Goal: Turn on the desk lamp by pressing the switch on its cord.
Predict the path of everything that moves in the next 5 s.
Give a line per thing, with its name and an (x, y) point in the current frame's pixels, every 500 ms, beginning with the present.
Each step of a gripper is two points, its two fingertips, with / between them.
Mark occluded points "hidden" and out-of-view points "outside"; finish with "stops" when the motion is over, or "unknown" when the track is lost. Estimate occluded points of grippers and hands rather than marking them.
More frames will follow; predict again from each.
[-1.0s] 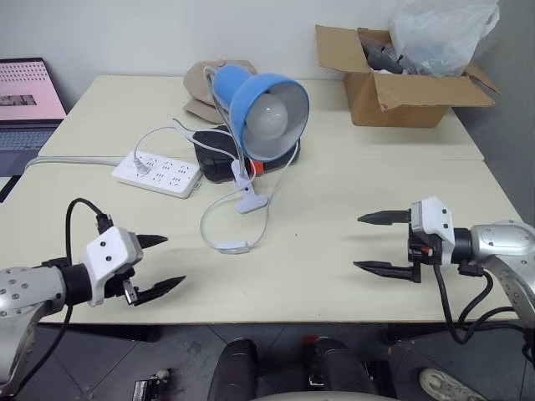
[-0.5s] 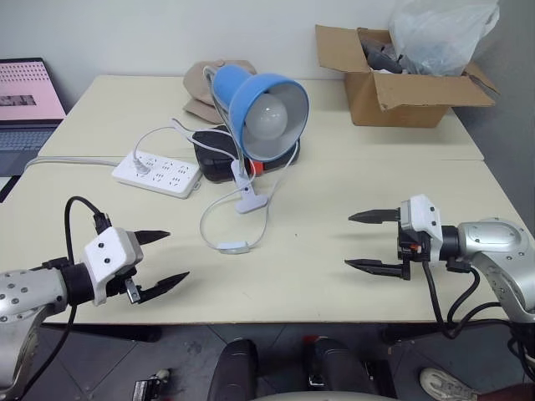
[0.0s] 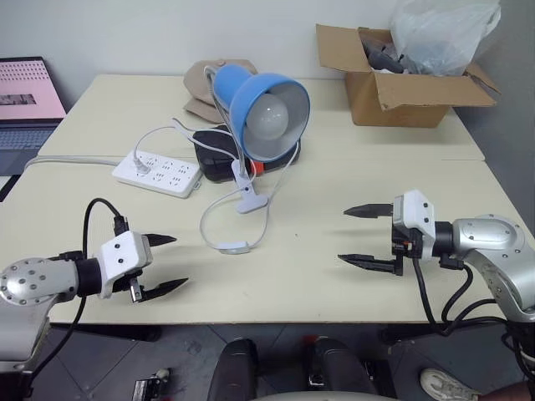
white inline cord switch: (233, 247) (233, 247) (233, 247) (251, 240) (288, 232) (289, 233) (289, 235) (289, 236) (288, 235) (294, 233) (306, 224)
left gripper: (177, 239)/(189, 278) (219, 225)/(227, 260) (230, 234)/(232, 255) (245, 237)/(247, 247) (281, 227)/(283, 239) (283, 228)/(285, 240) (283, 230)/(284, 241) (283, 231)/(284, 242) (283, 230)/(283, 241) (288, 228)/(289, 239) (300, 218)/(301, 229)
right gripper: (343, 213)/(338, 256) (334, 221)/(327, 264) (337, 224)/(327, 267) (337, 219)/(326, 261) (323, 203)/(309, 243) (296, 214)/(288, 251) (294, 221)/(288, 247) (292, 229)/(289, 244) (289, 227)/(286, 245) (312, 213)/(305, 250) (359, 220)/(341, 258)

